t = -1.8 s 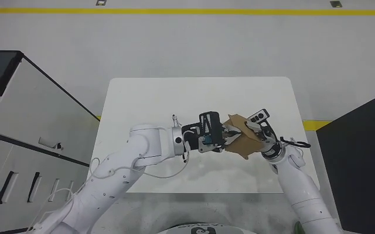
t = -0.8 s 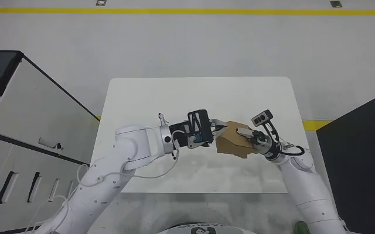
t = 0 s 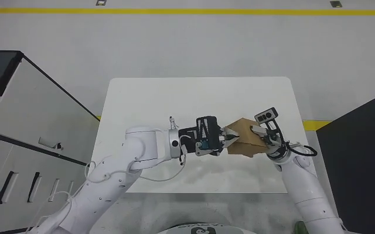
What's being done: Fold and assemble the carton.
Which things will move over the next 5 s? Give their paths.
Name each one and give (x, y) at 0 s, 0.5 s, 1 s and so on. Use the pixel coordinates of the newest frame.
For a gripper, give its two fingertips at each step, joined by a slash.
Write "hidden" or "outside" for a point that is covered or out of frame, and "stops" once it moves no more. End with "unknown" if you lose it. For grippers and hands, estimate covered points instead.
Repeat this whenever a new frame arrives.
robot's left gripper: (240, 138)/(241, 139) (245, 139)/(245, 140) (243, 138)/(243, 138) (245, 141)/(245, 142) (247, 143)/(247, 143) (248, 143)/(248, 144) (249, 143)/(249, 143) (242, 137)/(242, 137) (250, 146)/(250, 146) (251, 147)/(251, 147) (246, 141)/(246, 142)
robot's right gripper: (248, 129)/(247, 130) (247, 134)/(247, 134) (250, 133)/(250, 133) (253, 131)/(252, 131) (253, 131)/(253, 131) (253, 131)/(252, 131) (252, 131)/(251, 131) (253, 131)/(253, 131) (252, 133)/(251, 133) stops

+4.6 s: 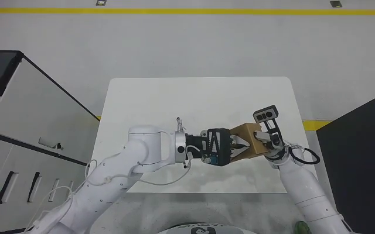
brown cardboard carton: (248, 142) (247, 142) (250, 141) (253, 139) (254, 137) (256, 135) (258, 132) stops
robot's left gripper: (251, 147)/(251, 148) (245, 140)/(245, 141) (237, 132)/(237, 133) (234, 129)/(234, 129) (226, 126)/(226, 127) (224, 128)/(224, 128) (223, 126)/(223, 127) (223, 126)/(223, 126) (223, 129)/(223, 129) stops
robot's right gripper: (251, 136)/(250, 136) (252, 136)/(252, 136) (256, 135)/(256, 135) (263, 132)/(262, 132) (265, 128)/(265, 128) (264, 126)/(264, 126) (269, 122)/(268, 122) (272, 120)/(272, 120) (273, 121)/(272, 121) (270, 120)/(270, 121) (269, 121)/(268, 121)

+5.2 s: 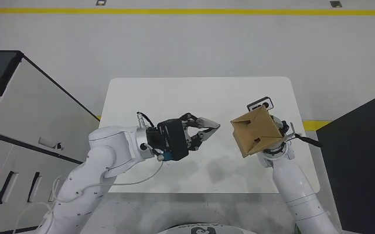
brown cardboard carton: (257, 131) (250, 129) (243, 128) (236, 126) (230, 125) (224, 124) (223, 122) (226, 124) (224, 124) (222, 123) (220, 122)
robot's left gripper: (222, 126)/(222, 128) (204, 98)/(216, 151) (200, 100)/(210, 153) (198, 105)/(207, 157) (195, 104)/(207, 154) (195, 103)/(209, 151) (189, 101)/(206, 144) (184, 103)/(200, 138) (185, 112)/(200, 138) (188, 117)/(197, 130) (192, 117)/(201, 126)
robot's right gripper: (268, 121)/(267, 121) (261, 118)/(260, 118) (254, 118)/(253, 118) (243, 120)/(243, 120) (234, 120)/(234, 120) (222, 120)/(222, 120) (220, 119)/(220, 119) (219, 123)/(219, 123) (218, 124)/(218, 124) (215, 124)/(215, 124) (211, 121)/(211, 121)

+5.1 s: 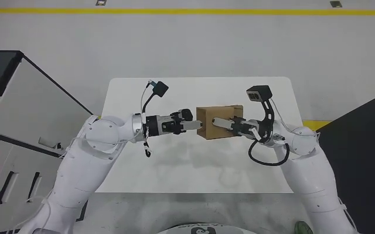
brown cardboard carton: (220, 122) (218, 122) (215, 122) (214, 122) (215, 122) (216, 122) (215, 121) (217, 121) (224, 121) (229, 122) (228, 122)
robot's left gripper: (192, 117)/(201, 126) (193, 118)/(203, 127) (194, 119)/(205, 128) (195, 120)/(207, 128) (200, 122)/(208, 127) (199, 122)/(207, 127) (199, 122)/(206, 127) (200, 123)/(204, 126) (205, 123)/(205, 125) (211, 126)/(207, 128) (211, 127)/(200, 127)
robot's right gripper: (211, 121)/(211, 121) (207, 119)/(207, 119) (205, 120)/(205, 119) (203, 121)/(203, 120) (202, 121)/(202, 121) (203, 120)/(202, 119) (218, 122)/(207, 117) (244, 116)/(225, 110) (286, 111)/(250, 103) (303, 109)/(256, 99) (315, 108)/(262, 97)

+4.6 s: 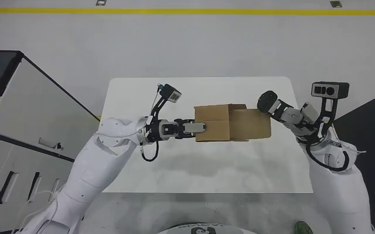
brown cardboard carton: (230, 123) (228, 122) (227, 122) (226, 123) (224, 122) (222, 122) (219, 123) (218, 123) (216, 121) (212, 120) (210, 119)
robot's left gripper: (212, 127)/(205, 128) (211, 127)/(200, 127) (211, 129)/(200, 129) (209, 127)/(202, 128) (207, 127)/(202, 129) (207, 127)/(202, 129) (207, 128)/(202, 130) (207, 128)/(202, 130) (205, 128)/(199, 129) (198, 128)/(181, 128) (198, 126)/(183, 124)
robot's right gripper: (307, 108)/(258, 98) (315, 108)/(262, 97) (304, 104)/(259, 96) (256, 94)/(256, 94) (240, 98)/(240, 98) (231, 104)/(230, 104) (223, 108)/(223, 108) (220, 109)/(220, 109) (222, 107)/(222, 107) (244, 99)/(244, 99) (233, 110)/(233, 110)

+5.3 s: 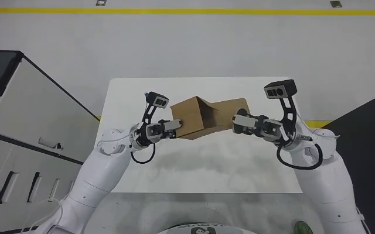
brown cardboard carton: (209, 117) (206, 120) (204, 121) (205, 124) (204, 126) (202, 128) (203, 128) (202, 127) (206, 125) (204, 122) (204, 121)
robot's left gripper: (197, 125)/(181, 123) (198, 128)/(183, 127) (197, 128)/(182, 127) (199, 131)/(184, 131) (199, 132)/(187, 133) (200, 132)/(190, 134) (199, 132)/(189, 134) (200, 132)/(190, 133) (200, 129)/(190, 130) (199, 126)/(187, 125) (196, 126)/(179, 126)
robot's right gripper: (230, 120)/(230, 120) (216, 118)/(216, 118) (210, 118)/(210, 118) (216, 114)/(216, 114) (207, 120)/(207, 121) (203, 125)/(203, 125) (205, 124)/(205, 124) (203, 125)/(202, 125) (207, 123)/(207, 123) (210, 120)/(210, 120) (249, 105)/(247, 105)

